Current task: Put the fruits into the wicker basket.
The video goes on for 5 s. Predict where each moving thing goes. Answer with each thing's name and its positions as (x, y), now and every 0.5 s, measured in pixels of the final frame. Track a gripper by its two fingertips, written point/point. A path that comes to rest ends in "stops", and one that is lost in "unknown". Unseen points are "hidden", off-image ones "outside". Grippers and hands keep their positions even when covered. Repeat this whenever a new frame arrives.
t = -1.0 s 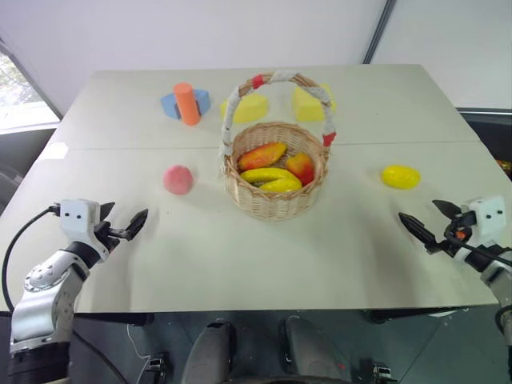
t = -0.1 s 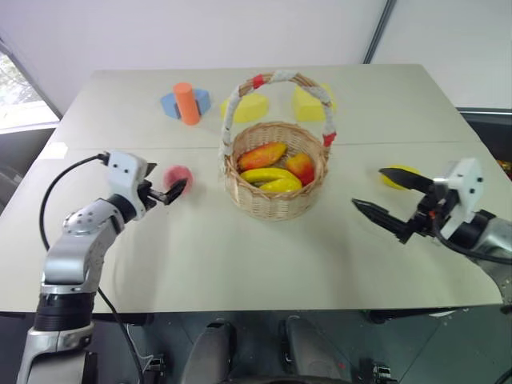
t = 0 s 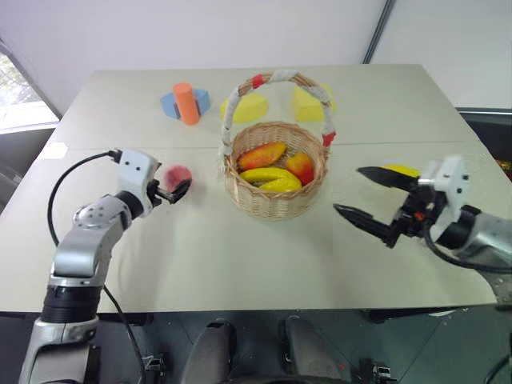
pink peach: (178, 180) (178, 180) (176, 170) (283, 168) (278, 178) (278, 177) (275, 175) (271, 176) (262, 170) (308, 151) (353, 132)
yellow lemon: (401, 177) hidden hidden (401, 177) (401, 177) (402, 174) (375, 168) (289, 158) (283, 156) (335, 143) (387, 130)
wicker basket: (277, 156) (277, 156) (277, 156) (277, 156) (277, 156) (277, 156) (277, 156) (277, 156) (281, 157) (333, 140) (386, 124)
red-orange mango: (262, 156) (262, 156) (262, 156) (262, 156) (262, 156) (262, 156) (262, 156) (263, 156) (265, 156) (316, 141) (367, 126)
yellow bananas: (273, 179) (273, 179) (273, 179) (273, 179) (273, 179) (273, 179) (273, 179) (274, 179) (278, 181) (325, 164) (371, 148)
red-yellow pear: (300, 168) (300, 168) (300, 168) (300, 168) (300, 168) (300, 168) (300, 168) (301, 168) (305, 168) (355, 159) (405, 150)
left gripper: (162, 163)/(192, 179) (169, 166)/(194, 182) (165, 160)/(190, 172) (272, 157)/(298, 175) (278, 166)/(297, 202) (283, 180)/(299, 219) (259, 177)/(277, 212) (222, 168)/(243, 198) (226, 170)/(248, 201) (233, 170)/(254, 200) (239, 169)/(260, 200)
right gripper: (357, 169)/(333, 205) (310, 174)/(291, 218) (317, 169)/(298, 212) (348, 161)/(324, 194) (418, 171)/(390, 190) (414, 166)/(392, 184) (381, 158)/(365, 178) (301, 142)/(285, 172) (326, 130)/(301, 170) (379, 127)/(358, 160) (433, 123)/(416, 149)

